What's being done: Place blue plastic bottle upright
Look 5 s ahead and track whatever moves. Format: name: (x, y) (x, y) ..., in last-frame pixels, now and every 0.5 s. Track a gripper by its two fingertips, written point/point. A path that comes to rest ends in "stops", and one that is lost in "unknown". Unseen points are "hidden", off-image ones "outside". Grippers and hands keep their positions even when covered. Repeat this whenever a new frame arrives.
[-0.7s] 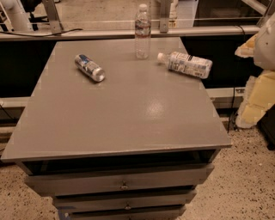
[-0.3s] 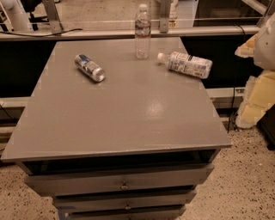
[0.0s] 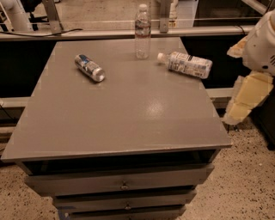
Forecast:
plastic bottle with blue and white label: (186, 64) (186, 64) (186, 64) (186, 64) (186, 64) (186, 64) (185, 64) (182, 62) (174, 58) (162, 54) (145, 49)
robot gripper with yellow fingers: (229, 122)/(229, 53) (200, 101)/(209, 50) (183, 87)/(195, 49) (173, 77)/(184, 49) (172, 72)/(181, 51) (172, 75)/(180, 55) (171, 73)/(176, 56) (167, 67)/(171, 53) (159, 62)/(163, 46) (146, 57)/(151, 39) (130, 51)/(136, 32)

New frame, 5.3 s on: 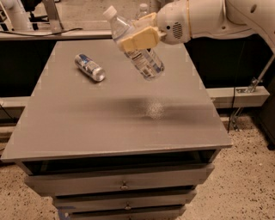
plastic bottle with blue and white label: (135, 45) (135, 44) (130, 40) (126, 35) (126, 36) (127, 40) (129, 46) (131, 53) (134, 56) stops
robot gripper with yellow fingers: (120, 46)/(128, 27) (119, 46)/(127, 27) (115, 42)/(124, 22) (113, 37)/(125, 17) (115, 38)/(128, 19) (117, 41)/(131, 24) (119, 46)/(133, 31) (122, 52)/(136, 38) (126, 55)/(140, 41) (128, 57)/(144, 41) (130, 65)/(153, 42)

